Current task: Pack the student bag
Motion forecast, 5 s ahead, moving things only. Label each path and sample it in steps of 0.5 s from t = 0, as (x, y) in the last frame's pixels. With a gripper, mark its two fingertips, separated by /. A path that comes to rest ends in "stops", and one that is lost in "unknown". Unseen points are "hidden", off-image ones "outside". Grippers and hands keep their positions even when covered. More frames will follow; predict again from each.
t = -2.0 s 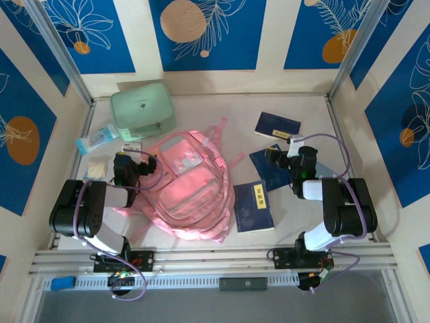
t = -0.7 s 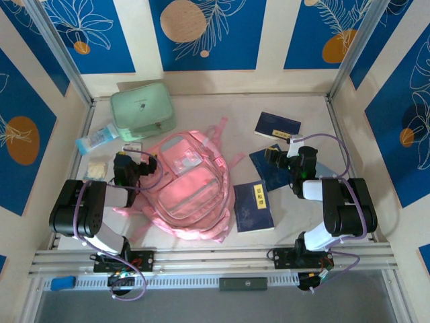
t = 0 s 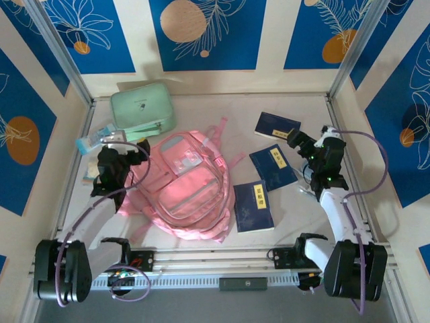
pink backpack: (183, 184) (183, 184) (182, 184) (182, 183) (181, 183) (205, 172) (215, 163) (207, 164) (203, 164) (200, 161) (196, 155)
robot's left gripper: (118, 143)/(142, 139) (129, 164)/(147, 153) (129, 206)/(147, 190) (140, 210)/(157, 194) (146, 208)/(163, 193) (166, 183)/(182, 170) (179, 132)/(198, 124) (171, 155)/(191, 149) (173, 197)/(195, 192) (165, 191)/(185, 183) (156, 179)/(178, 172)
robot's right gripper: (295, 132)/(314, 143) (258, 145)/(276, 155) (216, 164)/(237, 168) (207, 164)/(224, 165) (211, 162)/(213, 162) (233, 147)/(235, 148) (246, 151)/(248, 152) (229, 159)/(240, 166) (232, 171)/(244, 178) (220, 182)/(226, 185) (216, 178)/(231, 184)

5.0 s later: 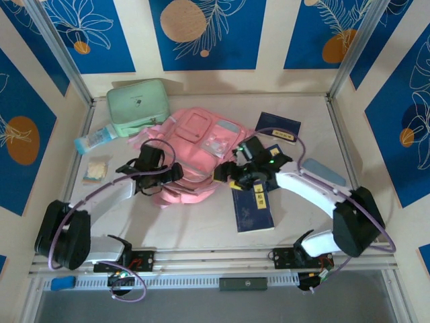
pink backpack: (196, 155) (200, 160) (198, 160) (202, 156) (227, 141) (220, 143) (220, 143) (220, 143) (221, 140) (222, 136) (220, 136)
robot's left gripper: (156, 179)/(178, 172) (165, 186)/(187, 180) (193, 198)/(214, 197) (219, 201)/(233, 201) (216, 174)/(228, 174) (218, 179)/(230, 183) (227, 180)/(237, 184) (233, 176)/(234, 177) (223, 179)/(223, 179) (215, 185)/(219, 186) (219, 168)/(231, 171)
robot's right gripper: (216, 179)/(230, 184) (239, 159)/(250, 168) (237, 155)/(239, 156) (241, 154)/(241, 154) (258, 156)/(258, 156) (248, 162)/(248, 162) (249, 163)/(249, 163) (250, 162)/(250, 163) (252, 158)/(252, 158) (252, 149)/(252, 149) (250, 149)/(250, 149)

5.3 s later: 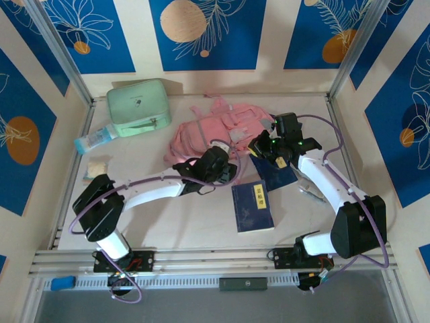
pink backpack: (220, 137) (218, 136) (214, 140) (209, 144) (206, 145) (205, 146) (206, 145) (206, 145) (207, 145) (208, 147) (210, 149)
robot's left gripper: (222, 165)/(232, 168) (229, 162)/(231, 162) (216, 172)/(217, 172) (207, 185)/(211, 186) (212, 174)/(224, 176) (215, 167)/(226, 169) (218, 164)/(222, 165) (220, 165)/(221, 165) (215, 172)/(216, 172) (196, 184)/(196, 184) (205, 185)/(206, 186)
robot's right gripper: (249, 148)/(249, 148) (248, 149)/(248, 149) (246, 153)/(246, 153) (242, 153)/(242, 153) (240, 153)/(240, 153) (239, 151)/(239, 151) (239, 150)/(239, 150) (241, 150)/(241, 150) (241, 151)/(241, 151) (244, 150)/(245, 150) (243, 147)/(255, 159)

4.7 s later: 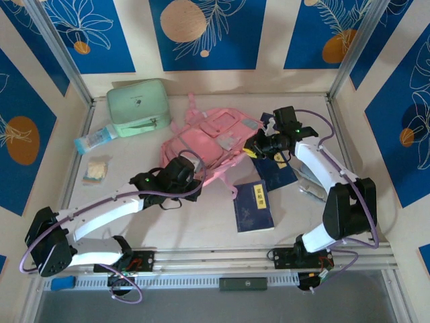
robot's left gripper: (198, 187)/(199, 187) (206, 186)/(207, 186) (209, 198)/(212, 198) (204, 198)/(211, 198) (205, 195)/(214, 196) (209, 186)/(219, 187) (211, 184)/(214, 184) (207, 183)/(208, 183) (188, 192)/(189, 192) (194, 197)/(195, 197) (196, 196)/(196, 196)
robot's right gripper: (244, 149)/(246, 151) (239, 159)/(253, 173) (223, 182)/(234, 193) (222, 182)/(225, 185) (221, 180)/(222, 181) (220, 181)/(221, 182) (220, 180)/(220, 181) (219, 176)/(219, 176) (226, 169)/(227, 169) (224, 167)/(235, 176) (205, 184)/(215, 193)

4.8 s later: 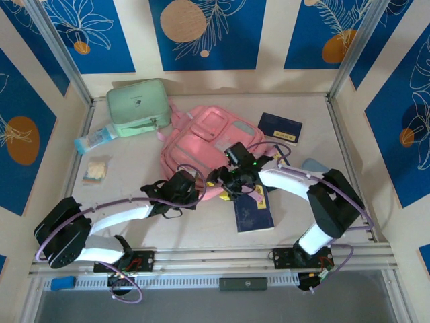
pink backpack: (210, 151) (207, 151) (209, 150) (211, 149) (213, 150) (213, 151) (214, 152) (215, 154) (218, 154) (218, 159) (218, 161)
robot's left gripper: (195, 196)/(195, 197) (191, 196)/(192, 196) (176, 205)/(176, 205) (178, 194)/(187, 196) (184, 181)/(195, 185) (191, 180)/(201, 184) (191, 184)/(200, 187) (197, 187)/(202, 189) (194, 186)/(194, 186) (200, 194)/(200, 194) (204, 195)/(204, 195)
robot's right gripper: (210, 184)/(221, 194) (205, 188)/(206, 189) (227, 179)/(228, 179) (224, 178)/(226, 178) (228, 176)/(229, 177) (230, 179)/(232, 180) (231, 179)/(232, 179) (231, 179)/(233, 180) (234, 178)/(235, 178) (239, 166)/(253, 174) (233, 189)/(252, 203)

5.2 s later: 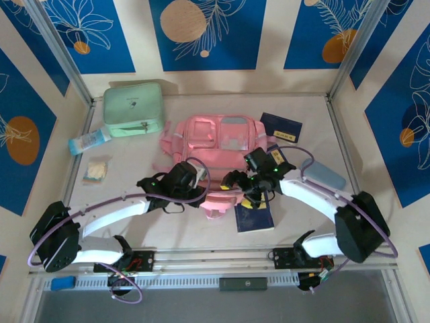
pink backpack: (218, 161) (205, 163) (191, 164) (185, 166) (183, 166) (180, 160) stops
robot's left gripper: (204, 195)/(205, 195) (197, 198)/(197, 198) (179, 204)/(180, 204) (181, 206)/(182, 206) (181, 205)/(182, 205) (162, 197)/(162, 197) (151, 193)/(151, 193) (146, 187)/(157, 185) (180, 197)/(192, 196) (223, 208)/(235, 207) (235, 206)/(245, 205)
robot's right gripper: (225, 188)/(243, 201) (223, 195)/(226, 196) (230, 181)/(231, 182) (224, 177)/(242, 183) (215, 196)/(222, 198) (222, 185)/(222, 185) (220, 187)/(220, 187) (216, 190)/(229, 192) (254, 197)/(273, 206) (259, 204)/(277, 216) (256, 208)/(274, 219)

